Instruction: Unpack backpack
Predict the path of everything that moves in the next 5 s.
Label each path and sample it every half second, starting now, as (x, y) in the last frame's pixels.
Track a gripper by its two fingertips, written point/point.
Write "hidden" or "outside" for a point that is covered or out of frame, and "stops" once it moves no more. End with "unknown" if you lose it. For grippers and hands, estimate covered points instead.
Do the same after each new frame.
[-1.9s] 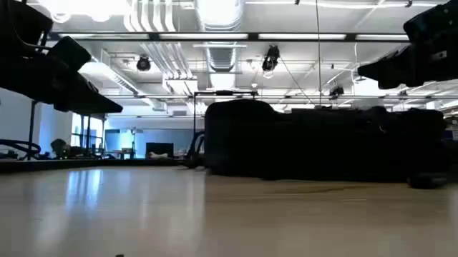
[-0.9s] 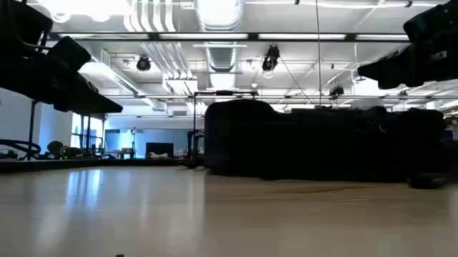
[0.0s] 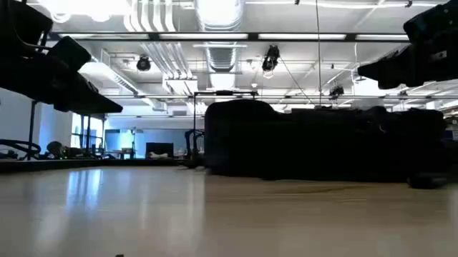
black backpack: (323, 142) (323, 142) (323, 142) (323, 142) (323, 142) (323, 142) (323, 142) (323, 142) (323, 142) (318, 142) (304, 142)
left gripper: (122, 109)/(120, 107) (122, 109)/(120, 107) (122, 109)/(120, 107) (122, 109)/(120, 107) (122, 109)/(120, 107) (122, 109)/(120, 107) (122, 109)/(120, 107) (123, 108)/(122, 105) (126, 88)/(126, 85) (143, 65)/(142, 62) (186, 77)/(185, 74)
right gripper: (358, 72)/(359, 69) (358, 72)/(359, 69) (358, 72)/(359, 69) (358, 72)/(359, 69) (358, 72)/(359, 69) (358, 72)/(359, 69) (357, 63)/(358, 59) (369, 77)/(368, 74) (381, 106)/(377, 103) (363, 131)/(357, 128) (320, 124)/(309, 119)

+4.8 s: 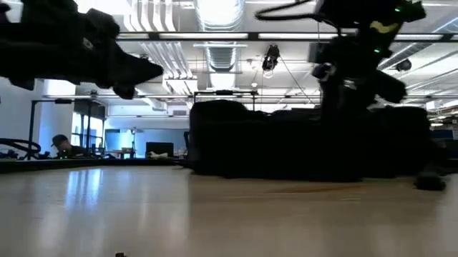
black backpack: (311, 142) (294, 141) (300, 142) (303, 142) (306, 143) (306, 143) (306, 143) (309, 143) (318, 139) (320, 132) (320, 132)
left gripper: (162, 71)/(162, 68) (221, 86)/(220, 83) (273, 119)/(273, 112) (264, 131)/(266, 125) (255, 143)/(258, 137) (250, 146)/(253, 140) (246, 146)/(249, 140) (222, 146)/(226, 140) (212, 122)/(215, 118) (272, 74)/(271, 70) (299, 102)/(303, 94)
right gripper: (329, 131)/(323, 128) (307, 114)/(286, 105) (316, 118)/(309, 114) (323, 104)/(315, 100) (331, 89)/(320, 86) (329, 99)/(319, 96) (324, 114)/(317, 111) (330, 115)/(324, 112) (340, 102)/(333, 99) (321, 74)/(313, 69) (324, 80)/(316, 76)

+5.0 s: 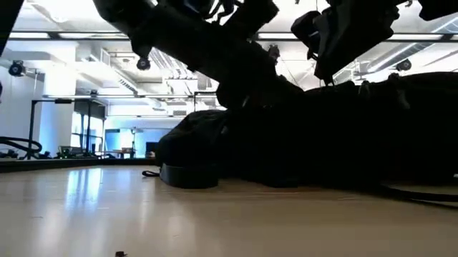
black backpack: (320, 132) (306, 133) (268, 130) (249, 128) (249, 130) (247, 137) (245, 139) (242, 139) (230, 135) (218, 130) (215, 138)
left gripper: (299, 102)/(303, 94) (268, 127)/(270, 121) (213, 96)/(215, 91) (195, 55)/(196, 51) (214, 79)/(217, 74) (214, 132)/(220, 125) (212, 137)/(220, 130) (196, 145)/(204, 139) (204, 103)/(208, 97) (217, 50)/(216, 45) (230, 123)/(235, 115)
right gripper: (324, 80)/(316, 76) (339, 86)/(332, 81) (336, 73)/(330, 67) (347, 48)/(334, 42) (313, 92)/(306, 87) (286, 133)/(280, 128) (285, 137)/(280, 131) (333, 128)/(326, 122) (321, 106)/(315, 100) (298, 85)/(292, 79) (331, 111)/(326, 107)

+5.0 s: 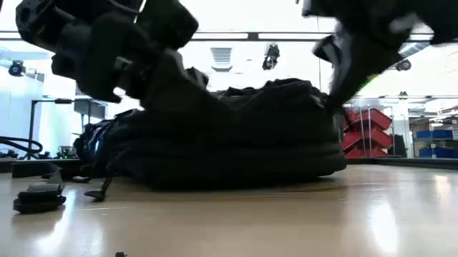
black backpack: (215, 138) (192, 135) (161, 125) (170, 135) (172, 134) (170, 135) (170, 133) (172, 132) (172, 133) (171, 133) (173, 123)
left gripper: (230, 123)/(235, 115) (159, 114)/(169, 109) (163, 53)/(173, 48) (202, 94)/(215, 88) (194, 92)/(208, 87) (186, 98)/(200, 92) (149, 72)/(158, 66) (116, 66)/(138, 58) (132, 89)/(153, 83) (109, 104)/(126, 100) outside
right gripper: (331, 111)/(326, 107) (310, 101)/(305, 96) (266, 94)/(261, 89) (302, 103)/(297, 99) (291, 107)/(286, 103) (273, 111)/(269, 107) (277, 98)/(271, 92) (297, 76)/(284, 69) (324, 62)/(299, 61) (336, 76)/(301, 74) (286, 86)/(262, 78)

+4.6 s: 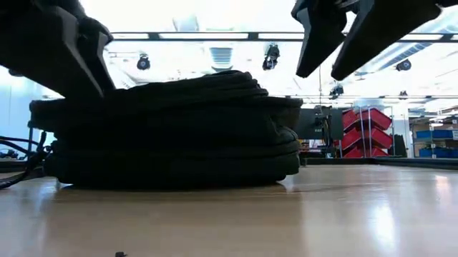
black backpack: (170, 133) (173, 121) (176, 109) (191, 105) (202, 104) (201, 103) (200, 101) (199, 98) (198, 97) (198, 104) (196, 117)
blue first aid kit: hidden hidden (190, 116) (211, 119) (225, 119) (222, 113) (218, 109) (208, 106) (201, 102) hidden hidden
right gripper: (337, 80)/(301, 77) (273, 87)/(252, 78) (210, 95)/(204, 79) (221, 114)/(215, 94) (236, 124)/(229, 102) (228, 118)/(222, 97) (219, 114)/(215, 95) (208, 111)/(204, 94) (201, 110)/(196, 94) (204, 112)/(198, 98) (207, 112)/(200, 101)

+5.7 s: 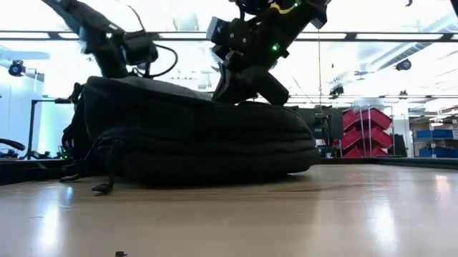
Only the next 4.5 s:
black backpack: (193, 136) (200, 136) (206, 136) (211, 136) (216, 132) (215, 132) (212, 136) (225, 134) (247, 130) (249, 130)
blue first aid kit: hidden hidden hidden hidden (180, 87) (189, 70) (258, 54) (335, 84) (392, 140) (401, 146)
left gripper: (138, 118)/(144, 115) (134, 132)/(140, 129) (131, 143)/(137, 141) (132, 143)/(138, 141) (132, 141)/(138, 139) (133, 136)/(139, 134) (136, 130)/(142, 127) (141, 122)/(147, 120) (147, 114)/(152, 112) (157, 98)/(163, 95)
right gripper: (212, 111)/(204, 106) (213, 120)/(206, 114) (215, 129)/(208, 121) (217, 133)/(210, 126) (205, 119)/(201, 110) (215, 89)/(211, 79) (282, 54)/(280, 45) (350, 74)/(347, 67) (398, 127)/(391, 124) (404, 140)/(397, 136)

